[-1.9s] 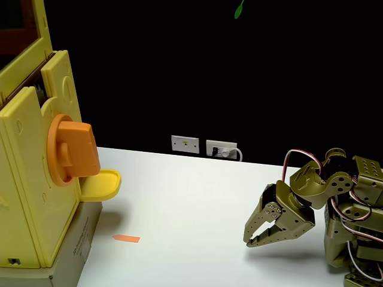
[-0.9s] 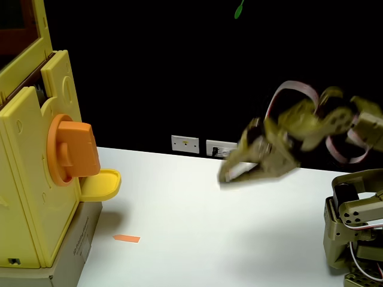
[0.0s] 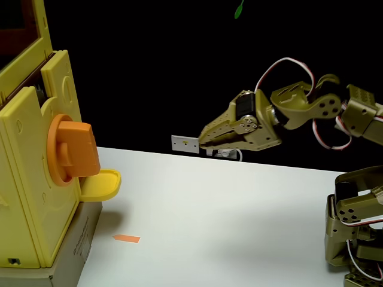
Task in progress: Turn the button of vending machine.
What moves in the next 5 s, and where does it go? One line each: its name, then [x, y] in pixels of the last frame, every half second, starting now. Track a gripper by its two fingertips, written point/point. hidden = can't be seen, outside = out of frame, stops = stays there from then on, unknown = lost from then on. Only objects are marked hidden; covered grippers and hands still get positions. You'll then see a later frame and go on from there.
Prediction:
gripper: [198, 142]/[198, 142] [177, 141]/[177, 141] [189, 120]/[190, 120] [168, 139]/[165, 145] [134, 130]/[121, 147] [108, 130]/[95, 151] [91, 141]/[80, 157] [85, 140]/[78, 149] [85, 143]/[83, 148] [85, 146]/[82, 147] [83, 146]/[84, 138]

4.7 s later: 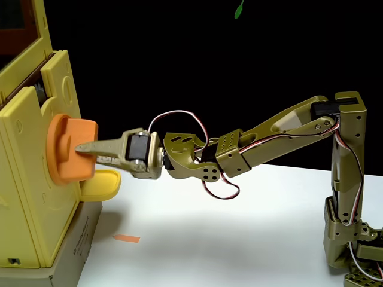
gripper: [84, 147]/[82, 143] [85, 149]/[87, 142] [87, 144]/[90, 141] [96, 145]/[103, 133] [154, 157]/[141, 116] [134, 147]/[122, 164] [108, 130]/[92, 148] [92, 137]/[80, 151] [89, 142]/[86, 146] [89, 143]/[86, 146] [88, 143]/[87, 139]

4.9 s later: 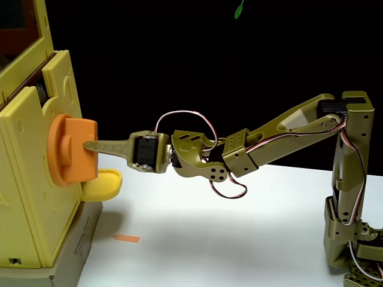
gripper: [88, 143]/[86, 142] [89, 141]/[90, 132] [89, 137]/[92, 131] [90, 138]/[93, 135] [91, 141]/[94, 137] [93, 147]/[104, 132] [144, 164]/[144, 143] [197, 177]/[197, 177] [209, 203]/[209, 203] [238, 240]/[238, 240] [249, 256]/[249, 256]

